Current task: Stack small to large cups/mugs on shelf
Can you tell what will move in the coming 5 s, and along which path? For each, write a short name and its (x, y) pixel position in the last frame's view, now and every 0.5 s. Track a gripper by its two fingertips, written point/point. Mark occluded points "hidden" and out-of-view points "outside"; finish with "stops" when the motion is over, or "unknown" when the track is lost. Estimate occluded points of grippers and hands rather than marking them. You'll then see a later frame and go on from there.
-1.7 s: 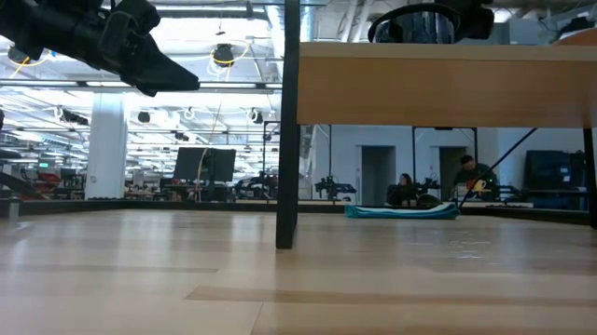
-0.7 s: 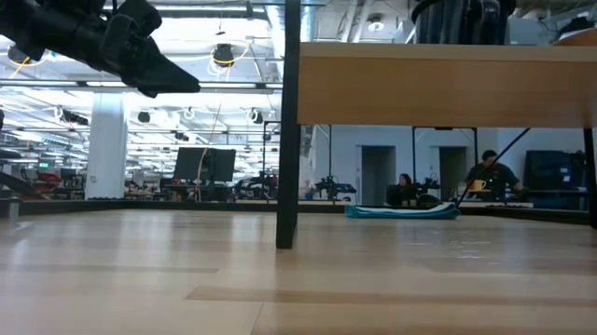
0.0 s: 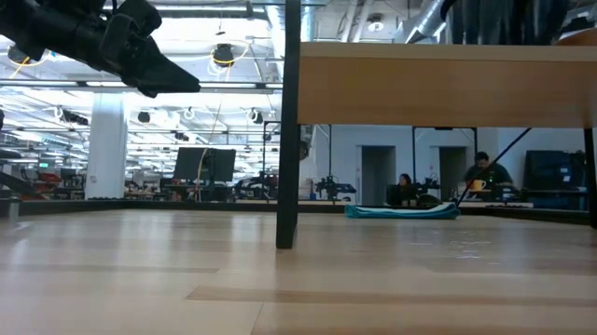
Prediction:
robot's right gripper: (467, 66)/(466, 68) (474, 70)/(473, 73) (474, 70)/(473, 76) (474, 69)/(473, 75) (480, 65)/(478, 71) (473, 70)/(471, 75) (471, 70)/(470, 76) (472, 64)/(467, 80) (473, 42)/(467, 63) outside/(460, 9) outside

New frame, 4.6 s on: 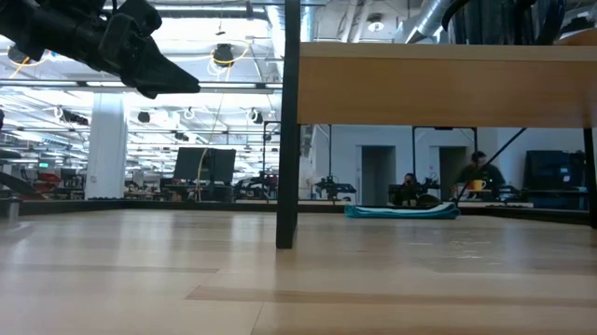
robot's left gripper: (199, 87)/(196, 83) (199, 86)/(196, 82) (199, 86)/(197, 81) (199, 86)/(197, 81) (199, 86)/(196, 80) (199, 86)/(196, 81) (201, 76)/(197, 70) (181, 33)/(169, 23) (89, 57)/(71, 38) outside outside
robot's right gripper: outside/(454, 3) outside (490, 1)/(491, 9) (503, 30)/(514, 35) (494, 65)/(508, 66) (497, 76)/(515, 77) (510, 81)/(530, 81) (509, 83)/(530, 83) (509, 85)/(530, 85) stops

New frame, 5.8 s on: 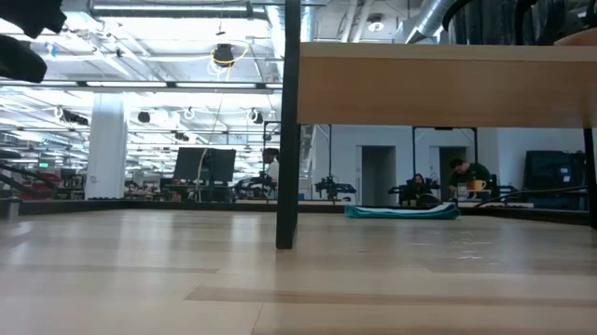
white mug: hidden hidden (33, 171) (98, 127) (207, 53) (289, 10) (332, 11) (364, 9) (358, 11) (354, 13) (351, 14)
robot's left gripper: outside outside (2, 142)/(1, 142) (161, 127)/(161, 127) (229, 52)/(229, 52) (257, 11)/(257, 11) (304, 3)/(304, 3) outside (328, 11)/(328, 11) (324, 37)/(324, 37) (322, 40)/(322, 40)

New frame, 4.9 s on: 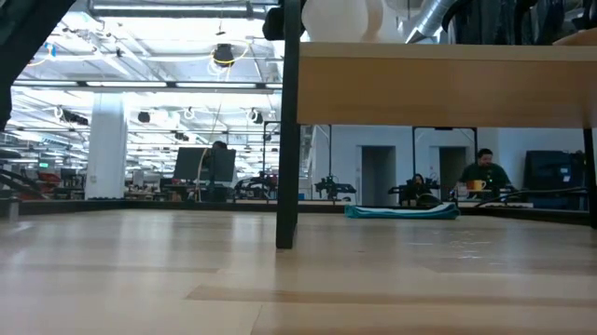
robot's left gripper: (321, 41)/(321, 41) (322, 40)/(324, 35) (325, 39)/(327, 34) (335, 34)/(338, 28) (335, 36)/(337, 30) (336, 35)/(338, 29) (349, 27)/(352, 21) (343, 37)/(353, 9) outside outside outside
robot's right gripper: (504, 98)/(524, 99) (504, 98)/(524, 99) (504, 99)/(524, 100) (504, 99)/(524, 100) (504, 99)/(524, 100) (504, 99)/(524, 100) (504, 99)/(524, 100) (504, 99)/(524, 100) (504, 100)/(524, 101) (504, 99)/(523, 100) (485, 88)/(500, 89)

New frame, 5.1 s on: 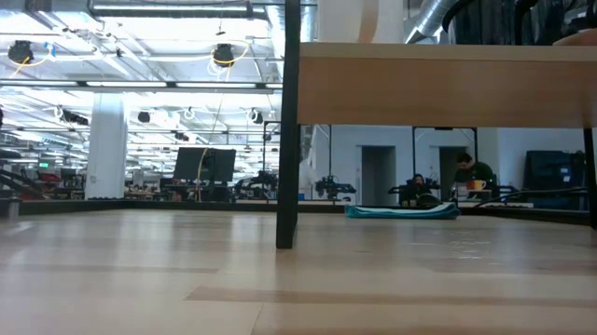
robot's left gripper: outside (161, 2)/outside (146, 36)/(139, 24) (154, 64)/(156, 56) (158, 97)/(163, 92) (158, 108)/(163, 103) (158, 109)/(162, 104) (158, 109)/(162, 105) (158, 110)/(162, 106) (158, 110)/(162, 106) (159, 121)/(164, 119)
robot's right gripper: (484, 86)/(498, 87) (481, 82)/(493, 83) (477, 97)/(491, 98) (478, 102)/(491, 105) (476, 113)/(488, 116) (475, 121)/(487, 123) (474, 124)/(486, 127) (472, 129)/(484, 131) (473, 125)/(484, 127) stops

